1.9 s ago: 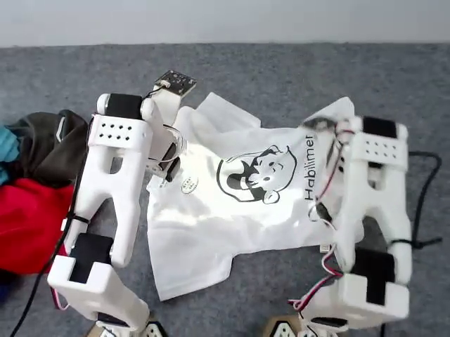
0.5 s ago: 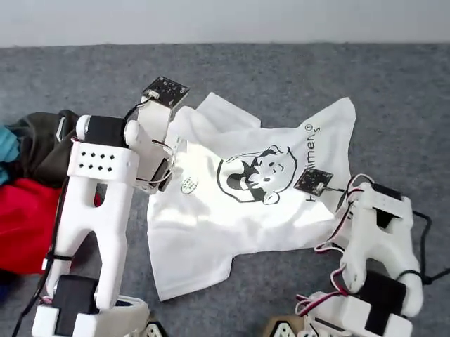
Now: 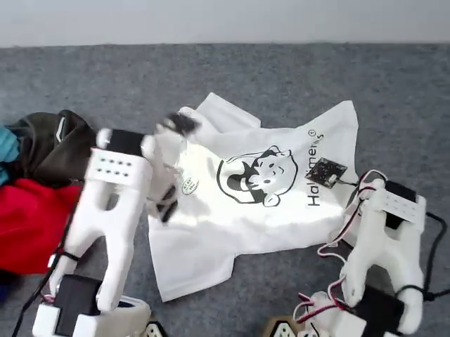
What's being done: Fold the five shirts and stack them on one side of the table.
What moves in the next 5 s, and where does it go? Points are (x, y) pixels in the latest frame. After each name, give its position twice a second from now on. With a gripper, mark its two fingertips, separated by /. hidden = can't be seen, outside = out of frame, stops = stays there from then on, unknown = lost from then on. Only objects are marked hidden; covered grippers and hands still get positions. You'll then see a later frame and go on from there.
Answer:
white printed T-shirt: (247, 194) (249, 195) (249, 195) (249, 195) (252, 187) (256, 156) (237, 138) (218, 133) (219, 166) (226, 185) (230, 183)
left gripper: (165, 222)/(157, 211) (176, 279)/(162, 260) (178, 286)/(163, 266) (176, 286)/(165, 272) (178, 258)/(172, 253) (153, 188)/(147, 184) (86, 95)/(79, 94) (22, 30)/(16, 32) (6, 90)/(5, 91) (54, 78)/(49, 77) (110, 54)/(103, 53)
right gripper: (353, 244)/(359, 239) (356, 246)/(361, 242) (356, 246)/(361, 242) (356, 246)/(361, 242) (364, 237)/(370, 233) (382, 183)/(387, 180) (410, 115)/(416, 113) (434, 71)/(441, 69) (434, 125)/(441, 124) (416, 131)/(423, 131) (382, 110)/(388, 110)

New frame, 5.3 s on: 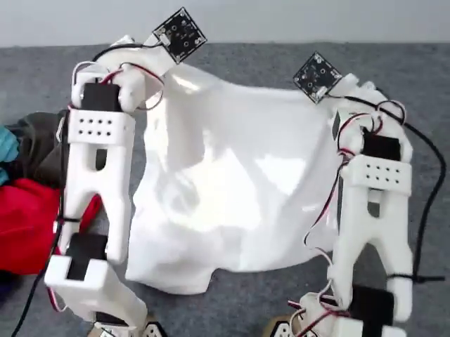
white printed T-shirt: (232, 176) (233, 159) (235, 178) (236, 195) (236, 203) stops
left gripper: (129, 46)/(123, 46) (146, 26)/(140, 27) (147, 99)/(141, 98) (148, 173)/(143, 170) (147, 237)/(142, 232) (150, 255)/(140, 245) (144, 265)/(131, 253) (103, 247)/(91, 238) (62, 228)/(50, 223) outside outside
right gripper: (366, 91)/(372, 91) (340, 69)/(347, 67) (341, 112)/(348, 110) (341, 158)/(348, 155) (342, 208)/(347, 204) (342, 213)/(353, 207) (338, 216)/(354, 207) (326, 213)/(343, 205) (314, 210)/(332, 203) (278, 214)/(296, 206) (225, 227)/(243, 216)

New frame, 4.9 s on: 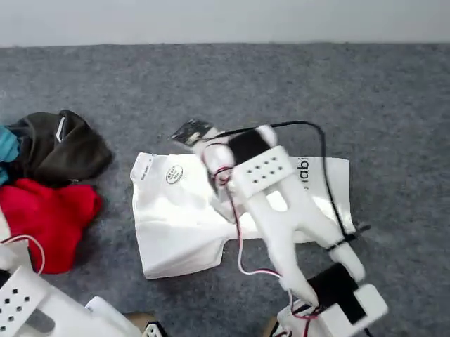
white printed T-shirt: (235, 206) (235, 206) (235, 206) (235, 206) (235, 206) (236, 204) (239, 199) stops
right gripper: (237, 221)/(254, 211) (205, 250)/(220, 236) (197, 256)/(212, 240) (188, 270)/(201, 251) (177, 286)/(188, 265) (177, 248)/(181, 242) (188, 212)/(193, 208) (187, 200)/(197, 193) (178, 202)/(195, 190) (191, 205)/(207, 194) (203, 209)/(220, 198)

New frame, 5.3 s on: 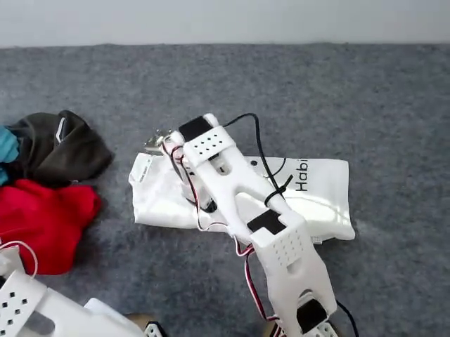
white printed T-shirt: (240, 197) (240, 197) (240, 197) (240, 197) (243, 197) (254, 198) (247, 197) (235, 196) (224, 194) (221, 194) (219, 197)
right gripper: (210, 211)/(227, 201) (240, 192)/(260, 186) (300, 203)/(322, 202) (321, 213)/(341, 210) (327, 210)/(334, 210) (340, 209)/(346, 208) (307, 204)/(314, 201) (263, 197)/(271, 192) (219, 190)/(229, 184) (259, 187)/(279, 178) (212, 214)/(231, 203)

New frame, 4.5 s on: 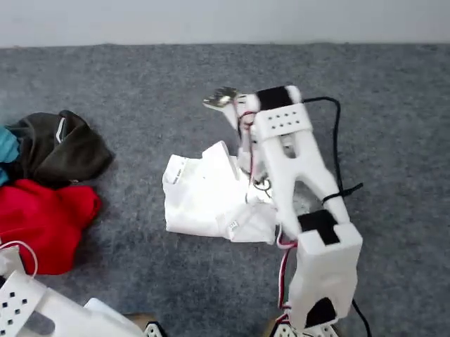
white printed T-shirt: (221, 194) (219, 197) (219, 197) (218, 197) (218, 197) (218, 197) (218, 197) (218, 197) (218, 197) (218, 197) (237, 195)
right gripper: (259, 187)/(279, 178) (212, 214)/(231, 203) (199, 181)/(217, 171) (188, 223)/(203, 209) (174, 212)/(187, 198) (173, 203)/(187, 189) (176, 197)/(191, 184) (221, 207)/(240, 197) (240, 215)/(267, 207) (237, 219)/(269, 213) (268, 201)/(288, 195)

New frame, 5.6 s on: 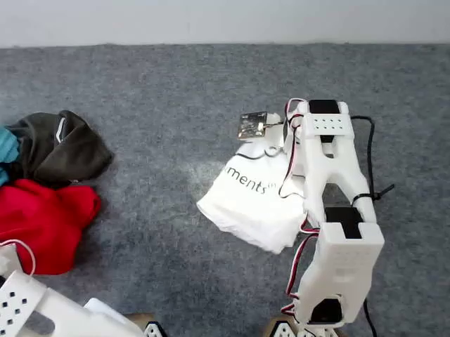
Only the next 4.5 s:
white printed T-shirt: (260, 192) (259, 190) (259, 188) (259, 188) (260, 187) (307, 186) (395, 190) (425, 192) stops
right gripper: (305, 178)/(309, 172) (290, 177)/(304, 171) (277, 177)/(300, 173) (268, 183)/(301, 186) (266, 185)/(298, 193) (313, 185)/(344, 195) (400, 194)/(425, 208) (419, 208)/(440, 223) (391, 217)/(415, 231) (374, 223)/(399, 235)

